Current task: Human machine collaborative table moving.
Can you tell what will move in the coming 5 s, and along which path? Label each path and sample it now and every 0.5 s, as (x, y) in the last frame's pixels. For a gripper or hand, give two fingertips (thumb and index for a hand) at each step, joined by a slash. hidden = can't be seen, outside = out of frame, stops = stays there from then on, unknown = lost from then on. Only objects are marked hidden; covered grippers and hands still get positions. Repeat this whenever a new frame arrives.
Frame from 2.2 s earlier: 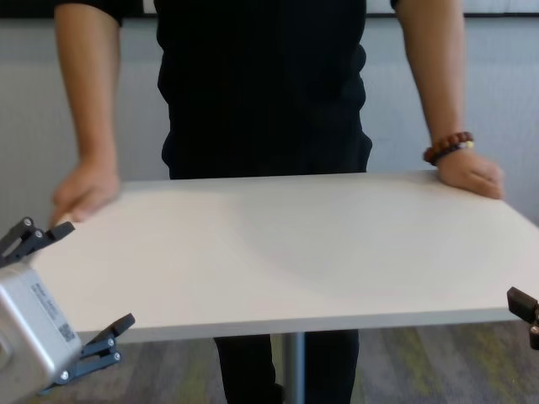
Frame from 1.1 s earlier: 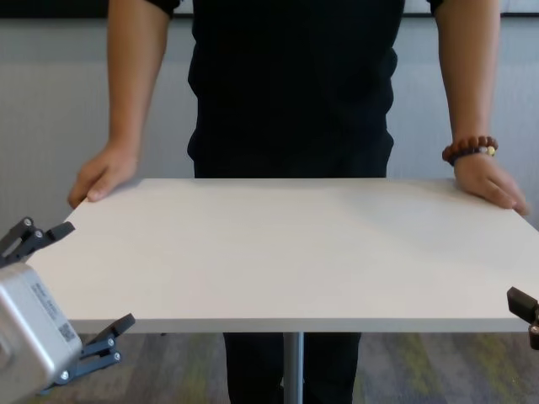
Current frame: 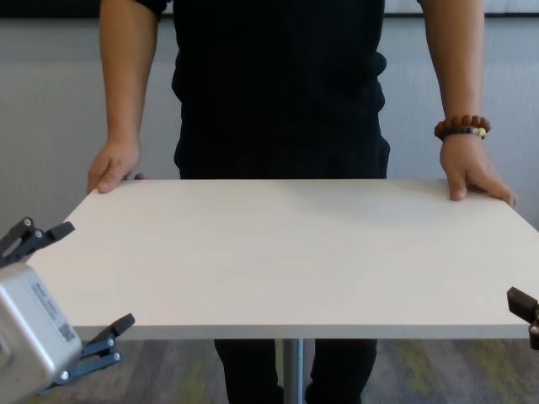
white pedestal table: (287, 259) (289, 259) (290, 259) (287, 262) (282, 268) (282, 273) (282, 277) stops
left gripper: (72, 226)/(132, 318) (76, 234)/(128, 339) (77, 252)/(121, 369) (81, 282)/(116, 392) (99, 278)/(125, 372) (116, 284)/(140, 375) (132, 290)/(156, 378) (133, 300)/(154, 387) (127, 311)/(147, 396) (137, 310)/(156, 395) (135, 313)/(153, 397)
right gripper: (510, 294)/(537, 370) (507, 327)/(537, 389) (509, 366)/(537, 402) (520, 398)/(537, 402) outside outside (537, 322)/(531, 402) (533, 322)/(524, 402) (524, 324)/(510, 402) (505, 322)/(485, 400) (500, 296)/(476, 385)
hand on the left: (103, 190)/(90, 194) (107, 189)/(95, 193) (110, 188)/(98, 192) (102, 190)/(90, 194) (88, 192)/(75, 196) (88, 195)/(75, 200) (88, 199)/(76, 203) stops
hand on the right: (457, 198)/(514, 205) (459, 199)/(517, 207) (460, 199)/(519, 209) (457, 199)/(516, 208) (453, 199)/(511, 208) (457, 203)/(515, 212) (461, 206)/(520, 216) (461, 208)/(520, 216) (460, 208)/(518, 216) stops

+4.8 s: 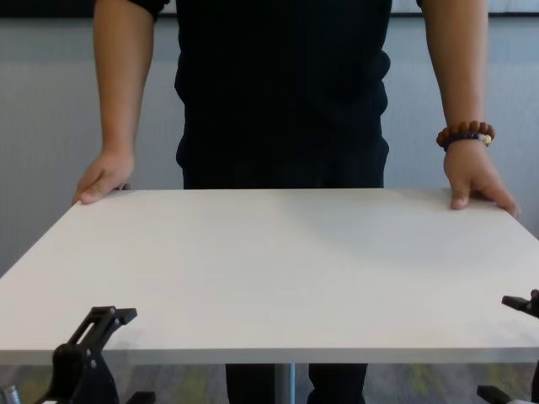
left gripper: (136, 312)/(153, 396) (135, 313)/(153, 397) (132, 313)/(150, 396) (129, 313)/(147, 396) (122, 311)/(142, 393) stops
right gripper: (503, 300)/(478, 390) (497, 290)/(473, 378) (497, 296)/(475, 384) (497, 294)/(475, 380) (498, 292)/(474, 378) stops
hand on the right: (457, 207)/(515, 215) (456, 206)/(515, 215) (456, 206)/(515, 215) (454, 205)/(512, 214) (450, 204)/(506, 209) stops

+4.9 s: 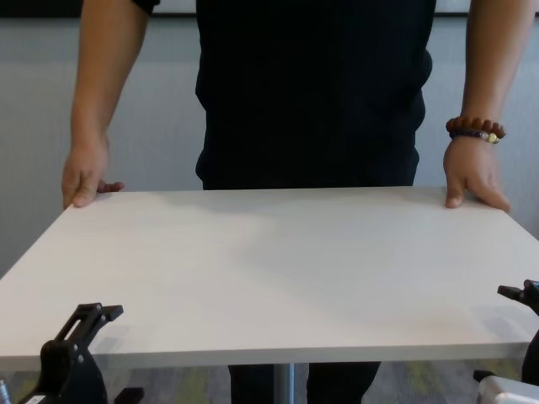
left gripper: (121, 310)/(141, 392) (115, 310)/(125, 391) (123, 304)/(133, 384) (127, 304)/(136, 383) (127, 304)/(136, 381) (122, 301)/(131, 379) (122, 301)/(131, 379) (122, 301)/(131, 379) (122, 302)/(131, 378) (123, 304)/(131, 376) (124, 306)/(131, 373)
right gripper: (499, 290)/(474, 375) (499, 290)/(474, 375) (499, 290)/(474, 375) (499, 290)/(474, 375) (499, 290)/(474, 375) (499, 290)/(474, 375) (499, 290)/(474, 375) (499, 290)/(474, 375) (496, 294)/(475, 369) (492, 305)/(477, 357) (491, 311)/(480, 351)

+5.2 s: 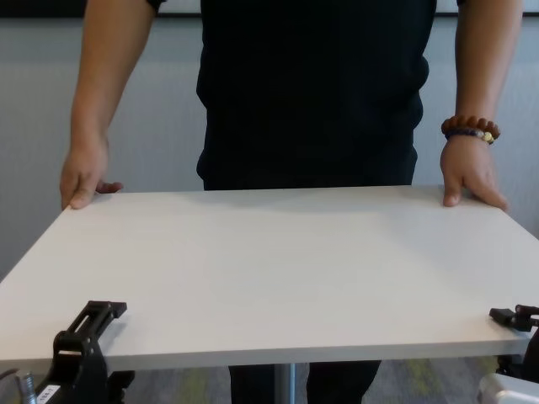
left gripper: (124, 306)/(131, 372) (125, 308)/(131, 369) (125, 311)/(131, 366) (125, 314)/(130, 363) (125, 317)/(130, 360) (125, 318)/(129, 357) stops
hand on the left: (76, 206)/(63, 210) (76, 206)/(63, 210) (76, 206)/(63, 210) (76, 206)/(63, 210) (76, 206)/(63, 210) (75, 207)/(62, 212) (69, 209)/(55, 220) (61, 220)/(41, 234) (63, 231)/(35, 242) stops
hand on the right: (450, 204)/(506, 209) (450, 204)/(506, 209) (450, 204)/(506, 209) (450, 204)/(506, 209) (450, 204)/(506, 209) (451, 204)/(507, 210) (471, 208)/(511, 214) (498, 213)/(515, 218) stops

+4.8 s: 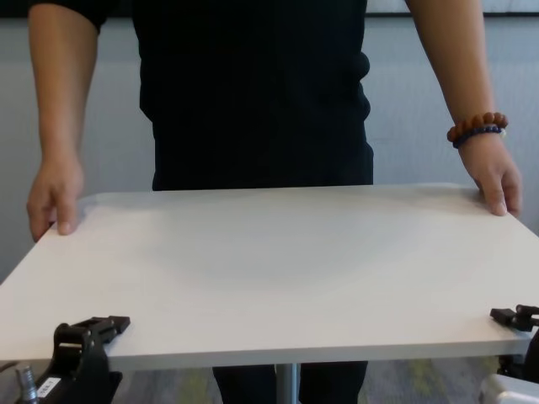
white pedestal table: (279, 276) (280, 271) (278, 265) (278, 257) (278, 246) (280, 232) (286, 221) (287, 213) (288, 210) (289, 207) (294, 204)
left gripper: (126, 321)/(130, 356) (133, 314)/(136, 349) (139, 306)/(143, 341) (147, 295)/(150, 329) (155, 281)/(157, 314) (166, 264)/(168, 296) (178, 249)/(180, 280) (184, 245)/(186, 273) (188, 243)/(190, 269) (195, 238)/(196, 261) (201, 232)/(201, 256)
right gripper: (492, 313)/(482, 348) (492, 306)/(482, 341) (489, 298)/(480, 332) (488, 287)/(479, 321) (484, 274)/(475, 306) (479, 258)/(471, 290) (471, 246)/(465, 278) (460, 240)/(455, 272) (450, 236)/(445, 267) (435, 230)/(430, 259) (437, 232)/(432, 261)
hand on the left: (64, 232)/(37, 242) (67, 229)/(38, 238) (65, 225)/(36, 234) (66, 218)/(38, 226) (69, 207)/(40, 215) (77, 193)/(49, 200) (91, 179)/(63, 186) (95, 172)/(67, 178) (100, 173)/(73, 178) (104, 171)/(78, 176) (113, 164)/(87, 169)
hand on the right: (499, 213)/(515, 215) (500, 209)/(515, 211) (496, 204)/(512, 207) (495, 199)/(511, 201) (494, 190)/(510, 192) (497, 178)/(512, 181) (503, 171)/(519, 175) (498, 165)/(514, 169) (492, 163)/(508, 166) (487, 164)/(503, 167) (491, 166)/(506, 170)

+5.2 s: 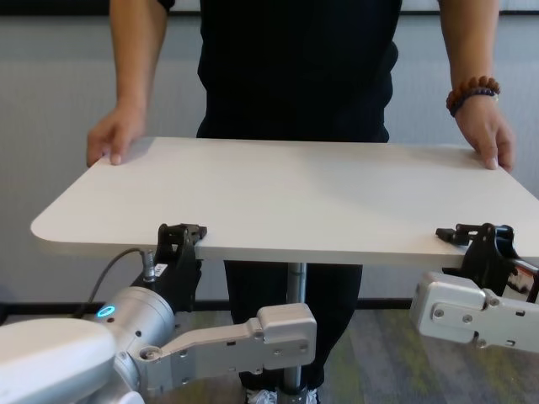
white pedestal table: (296, 204) (299, 210) (302, 217) (300, 220) stops
left gripper: (203, 231)/(203, 255) (210, 240)/(209, 264) (217, 250)/(216, 274) (216, 254)/(215, 277) (215, 258)/(214, 281) (215, 260)/(214, 282) (214, 259)/(214, 282) (214, 259)/(214, 281) (215, 252)/(215, 284) (212, 246)/(213, 290) (209, 241)/(210, 295)
right gripper: (437, 232)/(432, 261) (439, 240)/(434, 269) (438, 247)/(434, 277) (434, 250)/(430, 279) (431, 252)/(427, 281) (430, 254)/(425, 282) (430, 254)/(426, 282) (430, 254)/(426, 283) (430, 254)/(425, 285) (431, 250)/(426, 290) (433, 245)/(427, 296)
hand on the left: (115, 162)/(90, 167) (120, 168)/(95, 173) (123, 178)/(97, 182) (122, 181)/(96, 185) (120, 184)/(95, 189) (120, 183)/(95, 190) (122, 179)/(95, 189) (123, 176)/(96, 189) (123, 166)/(105, 182) stops
hand on the right: (492, 167)/(507, 171) (493, 172)/(508, 175) (493, 177)/(508, 181) (490, 179)/(505, 183) (487, 182)/(503, 186) (486, 182)/(502, 186) (485, 181)/(502, 186) (484, 179)/(502, 185) (481, 177)/(497, 182) (478, 175)/(494, 180) (476, 173)/(492, 179)

